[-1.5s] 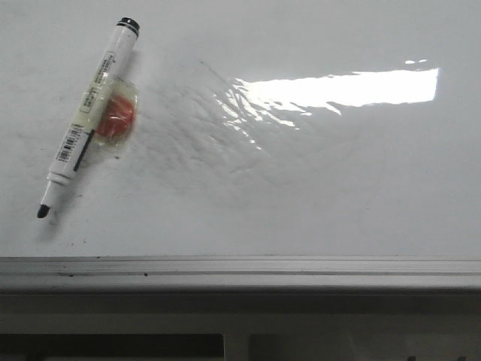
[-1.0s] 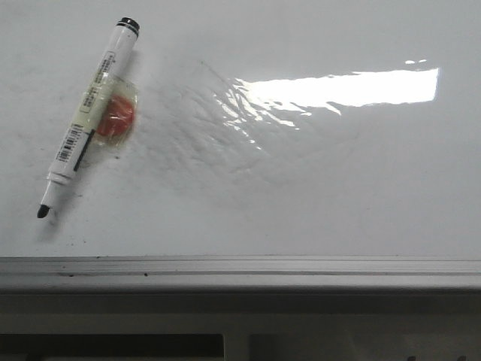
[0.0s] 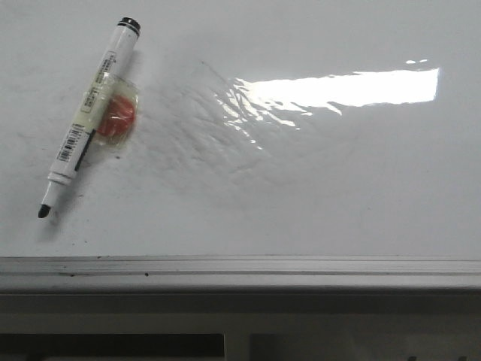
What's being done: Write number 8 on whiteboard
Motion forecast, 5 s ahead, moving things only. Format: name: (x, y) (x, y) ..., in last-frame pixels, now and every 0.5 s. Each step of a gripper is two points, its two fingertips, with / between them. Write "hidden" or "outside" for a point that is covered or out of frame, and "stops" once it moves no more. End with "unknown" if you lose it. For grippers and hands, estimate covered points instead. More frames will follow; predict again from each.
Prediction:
white marker with taped red magnet: (90, 116) (90, 116) (90, 116) (90, 116) (90, 116) (91, 116) (105, 113) (148, 92) (179, 101) (169, 103) (208, 65)
left gripper: outside outside outside outside outside (66, 161)/(34, 141) (110, 175)/(88, 161) (128, 162)/(107, 144) (149, 181)/(132, 150) (148, 185)/(129, 153) (143, 159)/(120, 119)
right gripper: outside outside outside outside outside outside outside outside (220, 27)/(277, 36) (165, 59)/(208, 66) (186, 71)/(225, 74)

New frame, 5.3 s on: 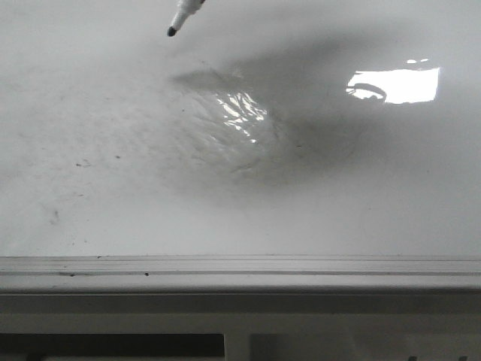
white marker with taped red magnet: (234, 0) (238, 0) (242, 0) (245, 0) (198, 13) (174, 40) (153, 63) (136, 79) (94, 100) (89, 104) (90, 103)
left gripper: outside outside outside outside (35, 111)/(35, 65) (104, 123)/(93, 91) (140, 133)/(122, 113) (127, 141)/(110, 129) (99, 151)/(81, 149) (99, 141)/(79, 152) outside
right gripper: outside outside outside outside outside outside (165, 8)/(208, 11) (198, 9)/(230, 1) (201, 9)/(233, 0) (203, 7)/(234, 0) outside

